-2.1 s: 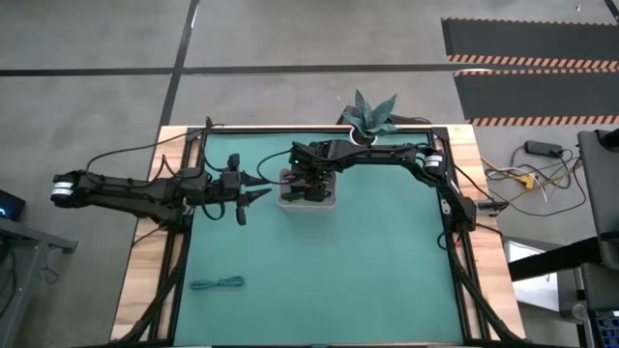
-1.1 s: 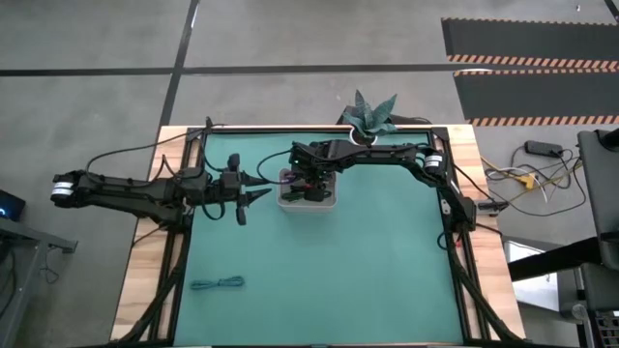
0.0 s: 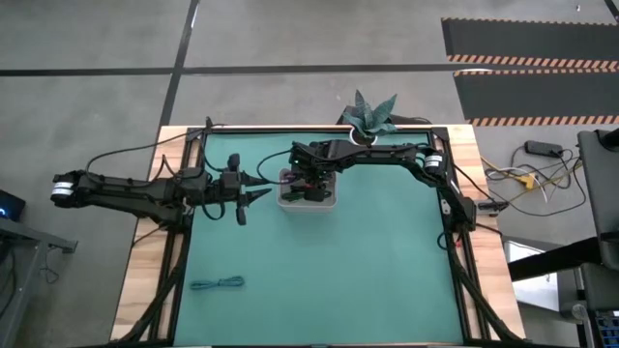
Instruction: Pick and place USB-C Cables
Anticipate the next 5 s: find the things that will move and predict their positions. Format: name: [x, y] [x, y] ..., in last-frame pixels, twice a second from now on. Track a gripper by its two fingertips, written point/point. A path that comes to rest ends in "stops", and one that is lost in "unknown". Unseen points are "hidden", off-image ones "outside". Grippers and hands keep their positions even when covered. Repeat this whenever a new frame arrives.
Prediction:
robot's left gripper: [269, 181]/[270, 186] [269, 181]/[270, 186] [269, 181]/[270, 186] [269, 181]/[270, 186] [269, 181]/[270, 186] [269, 181]/[270, 186] [269, 181]/[270, 186] [269, 181]/[270, 186] [269, 181]/[270, 186] [271, 184]/[272, 189] [281, 194]/[282, 198]
robot's right gripper: [308, 177]/[308, 175] [308, 177]/[308, 175] [308, 177]/[308, 175] [308, 177]/[308, 175] [308, 178]/[308, 174] [308, 178]/[308, 174] [307, 178]/[308, 171] [308, 179]/[308, 175] [307, 189]/[307, 186] [309, 186]/[309, 183] [329, 179]/[329, 175]

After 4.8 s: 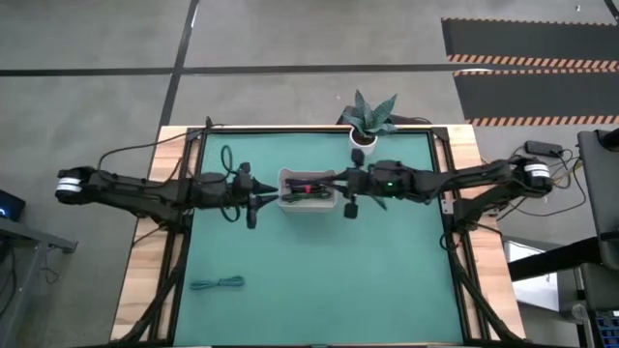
robot's left gripper: [277, 189]/[278, 193] [286, 203]/[288, 206] [260, 277]/[260, 280] [237, 322]/[237, 323] [221, 316]/[221, 317] [212, 304]/[214, 315] [206, 298]/[208, 310] [204, 295]/[206, 307] [207, 286]/[209, 297] [212, 280]/[214, 291] [212, 277]/[214, 286]

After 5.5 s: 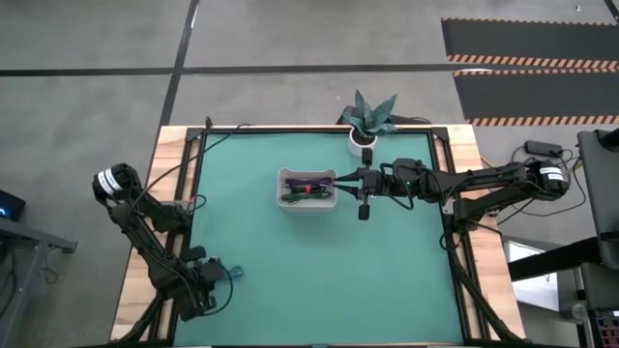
blue bundled cable: [219, 277] [232, 274] [248, 246] [273, 221] [290, 198] [296, 182] [313, 180] [322, 177] stops
robot's left gripper: [214, 284]/[215, 285] [229, 280]/[229, 281] [250, 246]/[250, 247] [278, 223]/[278, 224] [290, 194]/[290, 194] [293, 182]/[293, 182] [309, 177]/[309, 177] [316, 176]/[316, 176] [320, 171]/[320, 171] [317, 177]/[317, 177] [326, 173]/[326, 173]
robot's right gripper: [333, 183]/[333, 180] [333, 183]/[333, 180] [333, 183]/[333, 180] [333, 183]/[333, 180] [344, 180]/[344, 177] [349, 177]/[350, 174] [357, 178]/[357, 174] [372, 178]/[372, 175] [387, 178]/[387, 174] [399, 177]/[400, 174] [404, 176]/[404, 172]

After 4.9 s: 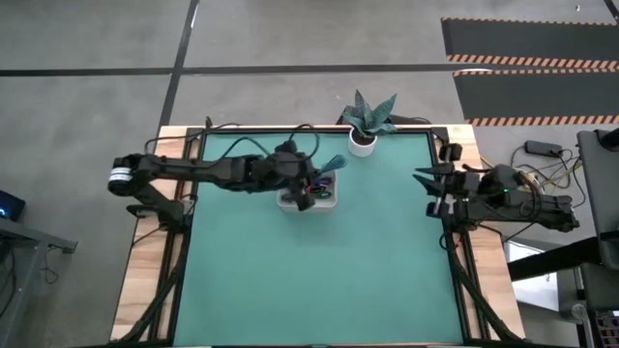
blue bundled cable: [324, 170] [316, 182] [310, 193] [310, 195] [310, 194] [310, 193] [309, 195] stops
robot's left gripper: [319, 171]/[319, 172] [318, 176]/[318, 177] [302, 191]/[302, 191] [307, 194]/[307, 194] [305, 193]/[305, 193] [305, 192]/[305, 193] [305, 194]/[305, 194] stops

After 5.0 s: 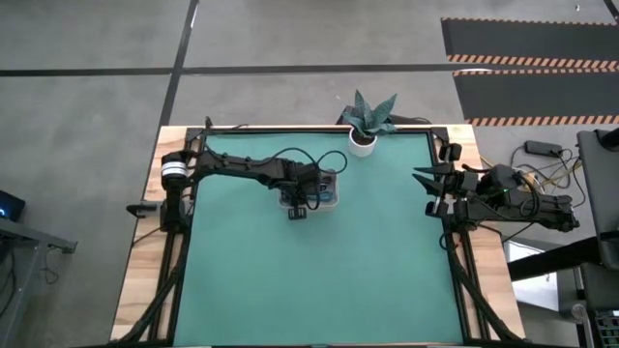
robot's left gripper: [305, 195]/[305, 198] [305, 193]/[306, 196] [305, 184]/[305, 188] [290, 189]/[290, 193] [262, 190]/[263, 194] [255, 210]/[255, 211] [248, 220]/[248, 220] [243, 201]/[243, 201] stops
robot's right gripper: [402, 176]/[402, 172] [402, 176]/[402, 172] [401, 176]/[402, 173] [401, 177]/[401, 173] [400, 177]/[401, 174] [400, 178]/[400, 174] [400, 178]/[400, 174] [400, 178]/[400, 174] [399, 178]/[400, 175] [398, 184]/[398, 181] [402, 192]/[403, 189]

